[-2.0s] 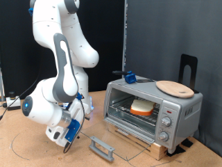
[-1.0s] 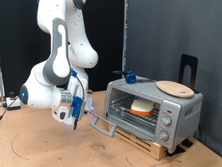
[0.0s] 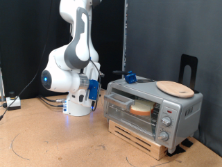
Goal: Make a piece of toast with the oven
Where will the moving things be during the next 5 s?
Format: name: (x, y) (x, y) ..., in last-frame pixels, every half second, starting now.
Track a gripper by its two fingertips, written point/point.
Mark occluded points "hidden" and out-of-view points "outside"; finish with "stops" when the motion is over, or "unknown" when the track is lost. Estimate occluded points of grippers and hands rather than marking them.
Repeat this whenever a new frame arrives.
glass oven door with grey handle: (128, 112) (132, 109) stops
gripper: (99, 94)/(103, 78) (102, 94)/(106, 78) (94, 98)/(100, 81) (91, 101)/(97, 84) (84, 107)/(90, 89) (89, 111)/(95, 92) (102, 117)/(106, 97) (109, 120)/(112, 99) (122, 129)/(125, 108) (129, 131)/(132, 109) (141, 135)/(147, 116)

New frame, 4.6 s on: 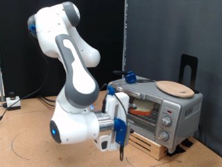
gripper: (131, 130)/(135, 109) (142, 138)/(149, 119) (142, 143)/(147, 124) (150, 147)/(154, 127) (158, 145)/(161, 125) (158, 146)/(162, 126) (160, 146)/(163, 127) (162, 146)/(164, 126) (164, 140)/(165, 132) (165, 139)/(165, 136) (165, 139)/(165, 136)

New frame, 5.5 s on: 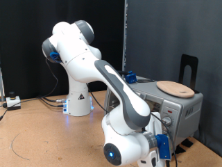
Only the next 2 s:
gripper: (165, 138)/(165, 136) (166, 137)/(165, 135) (166, 137)/(165, 135) (166, 137)/(165, 135) (172, 140)/(169, 130)

